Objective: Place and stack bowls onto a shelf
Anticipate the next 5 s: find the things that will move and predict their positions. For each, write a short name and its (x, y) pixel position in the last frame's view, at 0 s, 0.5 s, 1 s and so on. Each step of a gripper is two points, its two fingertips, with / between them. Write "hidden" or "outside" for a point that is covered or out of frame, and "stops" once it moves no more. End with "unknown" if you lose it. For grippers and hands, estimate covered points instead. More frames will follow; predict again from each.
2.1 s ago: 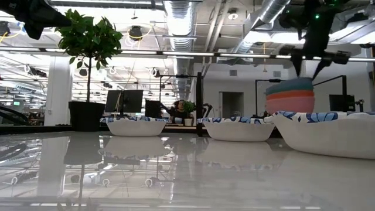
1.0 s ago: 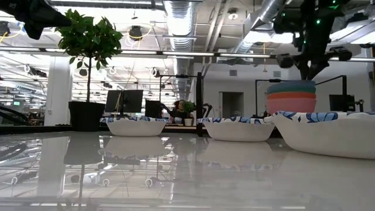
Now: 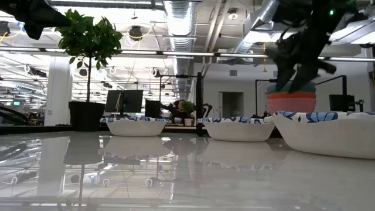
white bowl with blue pattern: (238, 129) (239, 129) (240, 128) (240, 120) (241, 105) (238, 98) (240, 102) (239, 104) (237, 107) (237, 111) (233, 111)
robot's right gripper: (276, 90)/(289, 92) (262, 116)/(279, 118) (268, 128)/(278, 129) (267, 114)/(268, 115) (264, 94)/(266, 95) (261, 93)/(264, 94) (259, 91)/(263, 93) (252, 87)/(262, 91) (253, 91)/(265, 95) (258, 102)/(270, 105) (255, 100)/(267, 104)

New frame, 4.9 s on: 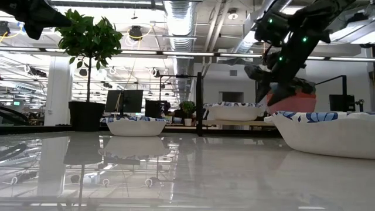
white bowl with blue pattern: (339, 134) (339, 134) (339, 134) (339, 134) (339, 134) (339, 134) (331, 129) (273, 108) (243, 78) (236, 66) (229, 90)
robot's right gripper: (255, 103)/(268, 106) (248, 96)/(257, 100) (244, 105)/(252, 107) (244, 103)/(252, 107) (292, 109)/(297, 113) (328, 120)/(328, 124) (338, 131)/(339, 132) (293, 105)/(294, 106) (264, 67)/(265, 67) (256, 62)/(257, 62) (246, 85)/(248, 85)

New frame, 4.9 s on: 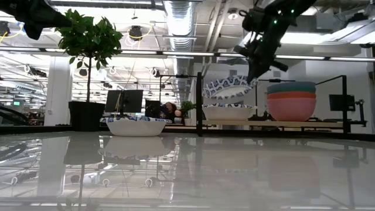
white bowl with blue pattern: (230, 88) (227, 97) (228, 101) (229, 106) stops
white bowl with blue pattern: (135, 126) (135, 126) (135, 126) (135, 126) (135, 126) (135, 126) (135, 126) (135, 126) (139, 123) (155, 79) (173, 24)
robot's right gripper: (248, 83)/(249, 83) (242, 93)/(243, 94) (244, 97)/(246, 98) (241, 96)/(249, 100) (240, 80)/(248, 85) (197, 32)/(199, 38) (156, 91)/(156, 85) (142, 113)/(143, 106) (148, 127)/(148, 122) (139, 113)/(139, 112) (167, 23)/(167, 22)

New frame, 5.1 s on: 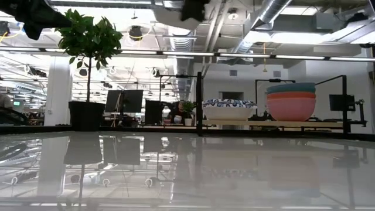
white bowl with blue pattern: (176, 13) (196, 44) (216, 74) (229, 95) (230, 102) stops
robot's left gripper: (72, 27)/(72, 27) (72, 27)/(72, 27) (72, 27)/(72, 27) (72, 27)/(72, 27) (72, 27)/(72, 27) (72, 27)/(72, 27) (72, 27)/(72, 27) (68, 37)/(68, 37) (8, 86)/(2, 82) (1, 109)/outside outside
robot's right gripper: (182, 20)/(183, 19) (236, 50)/(236, 50) (232, 88)/(232, 87) (230, 96)/(231, 95) (231, 97)/(231, 95) (226, 84)/(228, 82) (169, 32)/(173, 41) (153, 37)/(158, 45) (166, 41)/(170, 49) (169, 44)/(172, 51) (171, 47)/(174, 54)

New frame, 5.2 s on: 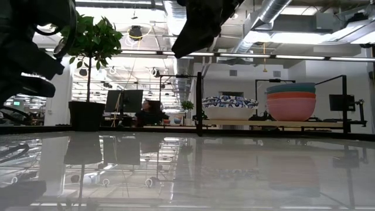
white bowl with blue pattern: hidden (25, 121) (134, 73) (146, 62) (164, 54) (193, 52) (222, 49) (225, 67) (228, 85) (230, 94) (230, 99)
robot's left gripper: outside (46, 111)/(46, 111) (122, 56)/(122, 56) (134, 43)/(134, 43) (137, 40)/(137, 40) (137, 25)/(144, 25) (115, 5)/outside (112, 9)/(120, 4) stops
robot's right gripper: (174, 50)/(177, 57) (179, 30)/(182, 41) (179, 33)/(187, 41) (176, 34)/(186, 40) (182, 39)/(183, 39) (193, 49)/(194, 49) (239, 40)/(240, 40) (246, 74)/(247, 74) (243, 87)/(244, 88) (247, 89)/(250, 91) (244, 87)/(253, 93)

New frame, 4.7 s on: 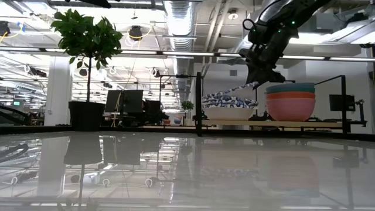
robot's left gripper: (111, 9)/(120, 4) (111, 9)/(120, 4) (108, 2)/outside (105, 2)/outside (91, 22)/(87, 7) (91, 57)/(86, 45) (92, 65)/(88, 52) stops
robot's right gripper: (245, 88)/(250, 91) (244, 85)/(254, 91) (240, 41)/(247, 49) outside/(265, 10) (279, 16)/(275, 32) (291, 33)/(282, 49) (294, 34)/(283, 50) (294, 50)/(284, 65) (296, 68)/(287, 81) stops

